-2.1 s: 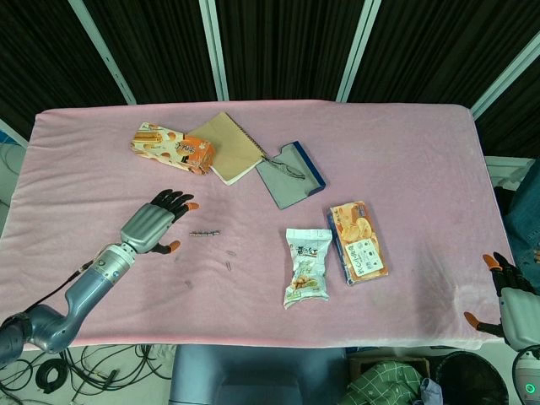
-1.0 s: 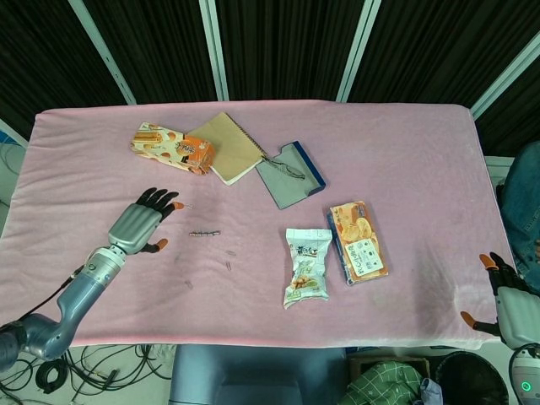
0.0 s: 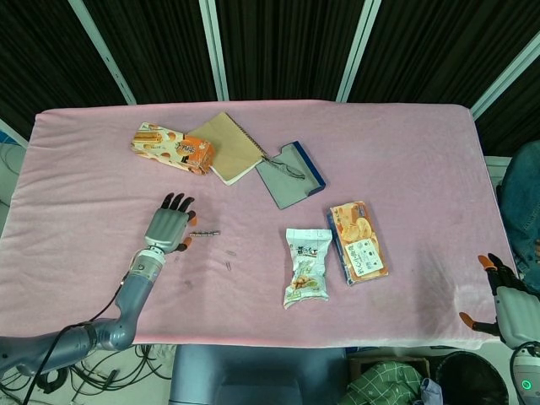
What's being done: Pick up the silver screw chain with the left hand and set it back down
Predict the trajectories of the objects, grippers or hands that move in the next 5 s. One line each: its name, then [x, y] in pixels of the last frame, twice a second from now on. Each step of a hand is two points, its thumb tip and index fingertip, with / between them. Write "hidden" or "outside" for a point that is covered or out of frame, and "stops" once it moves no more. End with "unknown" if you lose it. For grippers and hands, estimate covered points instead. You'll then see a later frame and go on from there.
silver screw chain: [205, 234] [205, 234] [205, 234] [206, 234] [207, 233] [206, 232] [205, 232] [205, 232] [205, 232] [204, 228] [201, 222]
left robot hand: [191, 238]/[195, 224] [190, 235]/[193, 225] [190, 237]/[192, 231] [190, 235]/[192, 230] [193, 234]/[194, 230] [193, 233]/[195, 229] [193, 233]/[195, 229] [193, 232]/[195, 228] [192, 230]/[194, 226] [191, 226]/[194, 222] [191, 221]/[193, 218]

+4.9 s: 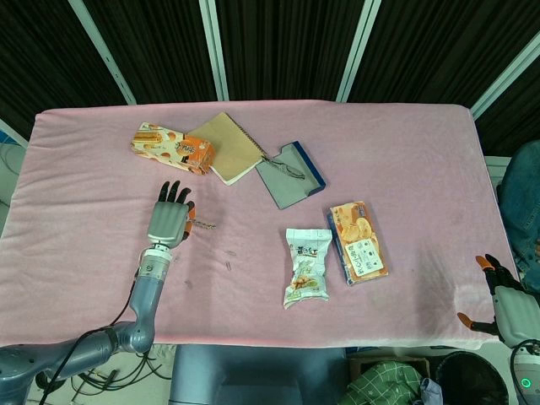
silver screw chain: [201, 224] [200, 218] [192, 209] [184, 204] [183, 201] [185, 199] [171, 210] [160, 229] [163, 240] [165, 244] [170, 249]
metal paper clip: hidden hidden [197, 211] [191, 208] [189, 205] [190, 204] [178, 216] [166, 235] [169, 246] [171, 250] [176, 254]
left robot hand: [190, 222]/[192, 219] [193, 218]/[196, 213] [186, 209]/[188, 205] [180, 202]/[182, 199] [181, 199]/[181, 196] [181, 198]/[183, 194] [167, 209]/[169, 205] [157, 227]/[158, 223] [160, 238]/[162, 234] [163, 242]/[165, 239] [168, 247]/[170, 244]

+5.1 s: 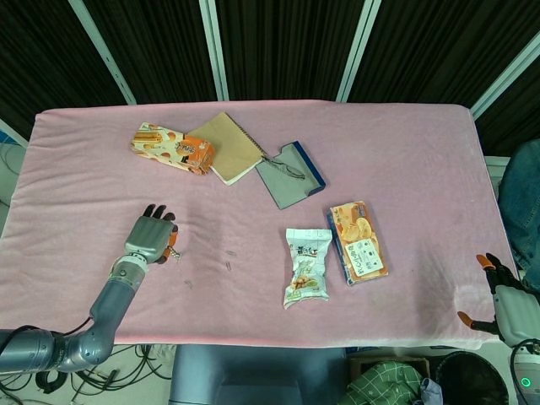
silver screw chain: [171, 250] [176, 257] [180, 272] [183, 280] [191, 277] [209, 267] [224, 260] [224, 259] [227, 256] [227, 251] [226, 249]
metal paper clip: [177, 255] [181, 261] [185, 276] [187, 284] [195, 281] [213, 271] [228, 264] [227, 263] [229, 259] [231, 254] [230, 253]
metal paper clip: [178, 257] [182, 264] [184, 279] [186, 287] [195, 284] [213, 274] [228, 265] [227, 264] [230, 262] [231, 258] [230, 256]
metal paper clip: [189, 284] [189, 284] [188, 284] [189, 285] [196, 281] [214, 271] [229, 264] [228, 263] [230, 260] [231, 255] [230, 254]
left robot hand: [169, 248]/[171, 245] [173, 254]/[175, 251] [176, 269]/[179, 266] [180, 278]/[183, 275] [189, 275]/[191, 272] [206, 266]/[209, 262] [222, 258]/[224, 254] [222, 256]/[224, 253] [224, 253]/[227, 250] [225, 249]/[227, 245] [223, 247]/[226, 244]

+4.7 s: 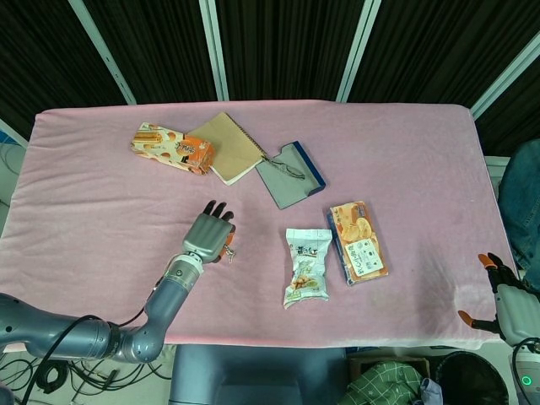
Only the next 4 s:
silver screw chain: [227, 249] [226, 249] [222, 247] [215, 245] [204, 244] [189, 251] [181, 256] stops
metal paper clip: [231, 252] [230, 253] [227, 251] [220, 248] [210, 248] [200, 251] [195, 253] stops
metal paper clip: [231, 256] [230, 256] [227, 253] [221, 250] [211, 250] [201, 254] [196, 256] stops
metal paper clip: [231, 254] [230, 254] [227, 251] [221, 249] [211, 249] [201, 252] [196, 254] stops
metal paper clip: [230, 257] [230, 256] [227, 253] [221, 250] [211, 251] [201, 254] [196, 256] stops
metal paper clip: [231, 252] [230, 252] [227, 250] [221, 247] [211, 247] [200, 250] [195, 251] stops
left robot hand: [224, 247]/[227, 244] [223, 247]/[225, 244] [219, 245]/[222, 242] [212, 242]/[215, 239] [200, 241]/[203, 238] [180, 242]/[185, 235] [144, 244]/[154, 218] [90, 259]/[92, 218] [52, 274]/[45, 228]

